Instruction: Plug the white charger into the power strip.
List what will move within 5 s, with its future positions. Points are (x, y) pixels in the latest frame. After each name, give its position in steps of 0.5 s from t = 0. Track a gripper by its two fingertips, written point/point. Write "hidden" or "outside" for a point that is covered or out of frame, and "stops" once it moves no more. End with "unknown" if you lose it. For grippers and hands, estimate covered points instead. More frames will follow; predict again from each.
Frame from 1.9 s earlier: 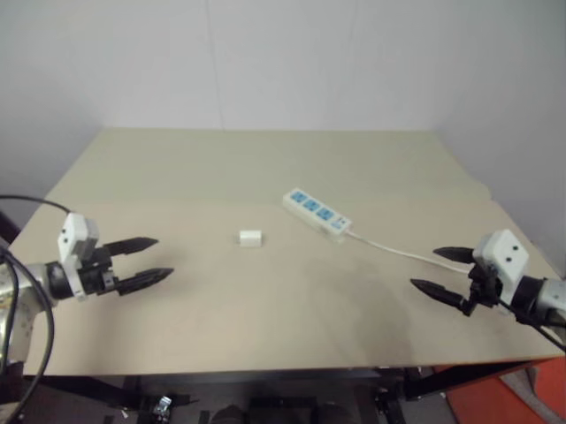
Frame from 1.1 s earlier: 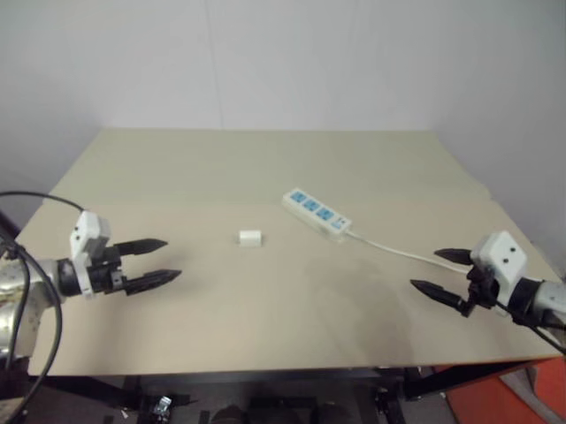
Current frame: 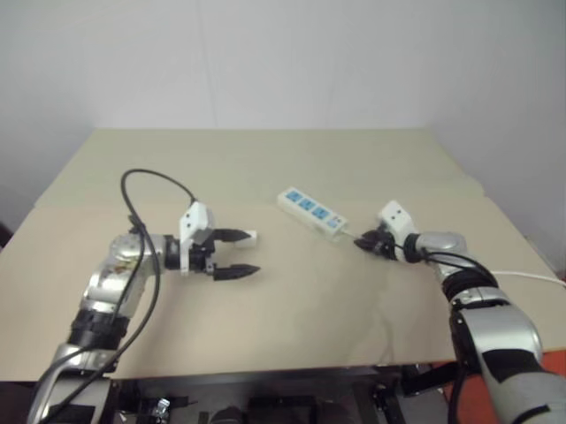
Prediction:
white power strip with blue sockets: (311, 213) (324, 223) (333, 266) (338, 267) (338, 265) (338, 262) (312, 289) (296, 295) (290, 295) stops
left gripper: (252, 236)/(261, 269) (253, 240)/(262, 274) (251, 244)/(260, 277) (250, 245)/(259, 279) (249, 244)/(257, 278) (248, 243)/(256, 276) (261, 207)/(262, 239) (259, 208)/(257, 240) (257, 217)/(255, 251) (261, 221)/(260, 254) (264, 231)/(263, 246)
right gripper: (361, 236)/(353, 241) (371, 250)/(367, 254) (393, 279)/(389, 291) (386, 275)/(371, 299) (378, 271)/(360, 296) (371, 269)/(351, 290) (347, 279)/(339, 312) (331, 281)/(326, 316) (325, 282)/(319, 318) stops

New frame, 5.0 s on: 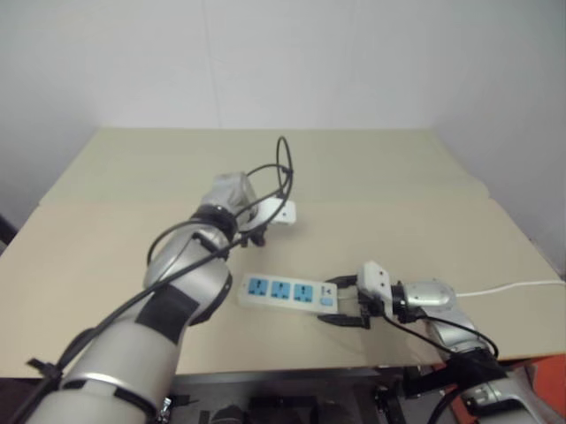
white charger: (248, 238) (250, 221) (264, 234) (280, 255) (294, 276) (294, 279) (294, 282) (293, 285) stops
white power strip with blue sockets: (288, 293) (288, 293) (285, 292) (282, 292) (279, 291) stops
left gripper: (264, 231)/(263, 246) (267, 218)/(267, 232) (279, 227)/(279, 241) (292, 242)/(292, 254) (304, 257)/(304, 269) (305, 261)/(305, 274) (305, 265)/(305, 278) (301, 269)/(301, 282) (299, 272)/(298, 286) (295, 271)/(294, 290) (289, 268)/(288, 296)
right gripper: (323, 282)/(317, 317) (324, 281)/(317, 316) (320, 280)/(314, 315) (316, 278)/(310, 313) (313, 277)/(308, 312) (312, 277)/(307, 312) (311, 277)/(306, 312) (309, 277)/(304, 312) stops

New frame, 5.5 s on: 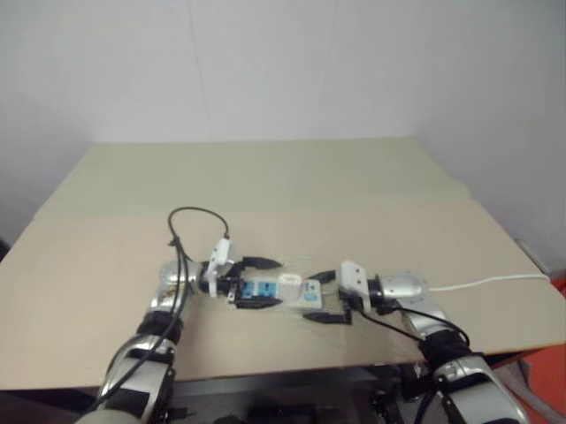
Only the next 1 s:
left gripper: (283, 265)/(283, 301) (246, 258)/(246, 296) (207, 252)/(207, 292)
right gripper: (306, 278)/(302, 316) (338, 276)/(335, 317) (376, 275)/(376, 317)

